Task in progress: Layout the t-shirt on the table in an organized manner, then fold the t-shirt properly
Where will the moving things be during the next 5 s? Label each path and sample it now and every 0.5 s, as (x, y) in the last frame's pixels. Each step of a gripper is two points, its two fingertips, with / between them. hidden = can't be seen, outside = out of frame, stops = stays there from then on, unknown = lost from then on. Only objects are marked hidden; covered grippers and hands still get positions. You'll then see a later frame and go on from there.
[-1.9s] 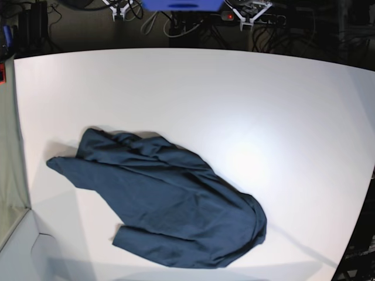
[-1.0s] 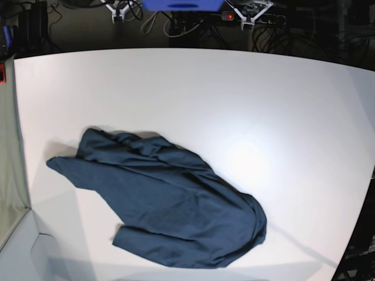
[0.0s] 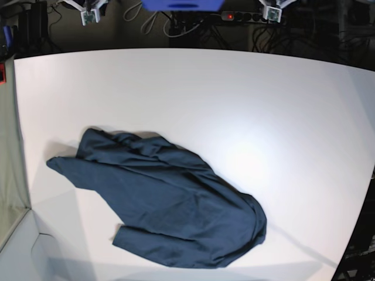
dark blue t-shirt: (169, 200) (169, 200) (169, 200) (169, 200) (169, 200) (169, 201) (181, 183) (200, 162) (213, 153) stops
robot's left gripper: (262, 13)/(262, 13) (290, 64)/(290, 64) (304, 89)/(271, 88) (247, 143)/(214, 137) (216, 160)/(186, 156) (202, 165)/(185, 163) (211, 135)/(210, 135) (244, 112)/(242, 111) (264, 102)/(263, 102) stops
robot's right gripper: (102, 15)/(101, 16) (104, 64)/(104, 64) (137, 104)/(122, 106) (142, 82)/(123, 85) (140, 77)/(122, 81) (139, 76)/(120, 80) (137, 78)/(118, 82) (134, 96)/(115, 100) (125, 123)/(107, 127) (138, 111)/(120, 116) (147, 100)/(132, 105)

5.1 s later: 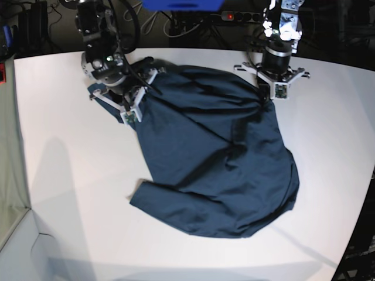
dark blue t-shirt: (214, 152) (217, 162) (219, 172) (221, 173) (221, 172) (220, 172) (218, 172) (217, 172) (217, 172) (202, 153) (170, 150)
robot's left gripper: (264, 103)/(263, 103) (267, 113)/(265, 113) (290, 124)/(289, 124) (281, 118)/(280, 118) (286, 112)/(275, 112) (296, 111)/(265, 112) (311, 124)/(278, 125) (325, 124)/(293, 127) (340, 137)/(310, 144) (336, 153)/(308, 161) (325, 156)/(297, 163)
robot's right gripper: (144, 101)/(138, 103) (137, 147)/(136, 147) (109, 207)/(108, 208) (113, 199)/(112, 199) (111, 196)/(102, 198) (106, 179)/(90, 181) (146, 135)/(131, 137) (155, 134)/(140, 136) (148, 137)/(148, 137) (96, 129)/(95, 129) (54, 118)/(53, 118)

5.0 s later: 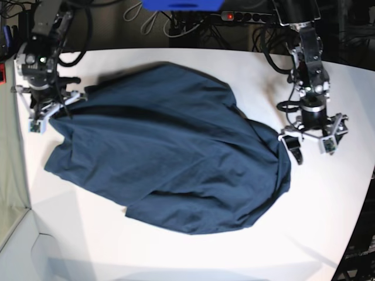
dark blue t-shirt: (170, 150) (170, 166) (168, 164) (165, 164) (163, 163) (159, 160) (158, 159) (156, 158) (150, 153) (145, 148) (136, 140)
robot's left gripper: (325, 156)/(297, 163) (315, 147)/(287, 152) (321, 143)/(292, 147) (318, 143)/(289, 147) (318, 144)/(289, 148) (318, 143)/(289, 148) (316, 141)/(287, 146) (315, 141)/(286, 146) (316, 139)/(287, 144) (288, 152)/(257, 154) (279, 146)/(249, 147)
robot's right gripper: (54, 118)/(53, 118) (42, 206)/(41, 206) (59, 180)/(56, 179) (53, 154)/(48, 153) (53, 145)/(48, 145) (50, 123)/(49, 123) (48, 116)/(47, 116) (67, 115)/(50, 115) (53, 93)/(52, 93) (55, 65)/(54, 66) (32, 65)/(31, 65)

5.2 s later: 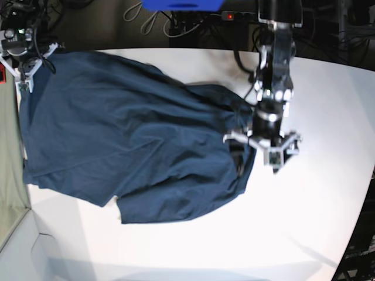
dark blue t-shirt: (132, 138) (131, 138) (130, 139) (150, 153) (177, 169) (179, 169) (180, 171) (181, 172) (181, 171) (181, 170) (182, 164)
robot's left gripper: (269, 176)/(238, 175) (255, 190)/(228, 190) (230, 189)/(227, 189) (272, 197)/(271, 198) (289, 205)/(287, 206) (301, 208)/(286, 213) (287, 161)/(262, 170) (237, 119)/(215, 122) (234, 121)/(217, 124) (239, 134)/(238, 134) (261, 121)/(260, 121)
robot's right gripper: (34, 64)/(33, 64) (31, 68)/(29, 69) (21, 70)/(19, 70) (14, 88)/(12, 88) (35, 124)/(33, 124) (33, 148)/(24, 149) (39, 133)/(29, 135) (65, 114)/(55, 116) (64, 114)/(54, 116) (68, 118)/(58, 121) (89, 110)/(79, 113)

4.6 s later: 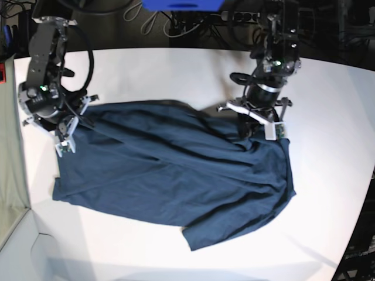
dark blue t-shirt: (181, 169) (182, 163) (185, 157) (190, 157) (196, 157) (197, 157) (197, 157) (196, 157) (196, 157) (192, 159) (183, 164)
robot's left gripper: (243, 137)/(241, 137) (266, 115)/(264, 114) (289, 108)/(288, 107) (313, 157)/(300, 155) (305, 175)/(292, 176) (316, 101)/(303, 101) (331, 84)/(298, 85) (313, 90)/(280, 89) (300, 96)/(294, 96) (310, 127)/(308, 127) (270, 180)/(269, 180)
robot's right gripper: (76, 121)/(66, 124) (89, 111)/(79, 113) (88, 111)/(79, 113) (92, 110)/(82, 112) (94, 104)/(85, 106) (93, 97)/(83, 99) (93, 97)/(84, 100) (93, 98)/(83, 101) (90, 101)/(80, 104) (87, 102)/(78, 104) (88, 104)/(78, 107)

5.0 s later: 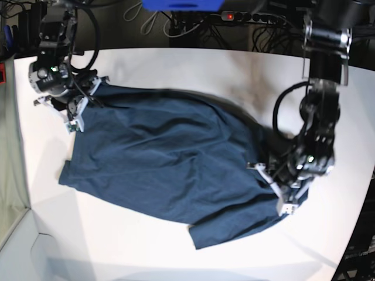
robot's left gripper: (270, 180)/(269, 180) (248, 191)/(246, 191) (244, 193)/(243, 193) (260, 197)/(225, 190) (263, 179)/(227, 173) (265, 169)/(232, 166) (267, 173)/(232, 172) (256, 174)/(234, 174) (250, 177)/(237, 177) (252, 185)/(239, 186) (246, 183)/(245, 183)
robot's right gripper: (88, 104)/(78, 107) (88, 104)/(78, 107) (88, 108)/(78, 110) (88, 108)/(78, 110) (88, 109)/(78, 111) (87, 111)/(77, 113) (86, 111)/(76, 114) (86, 111)/(76, 114) (83, 111)/(73, 114) stops

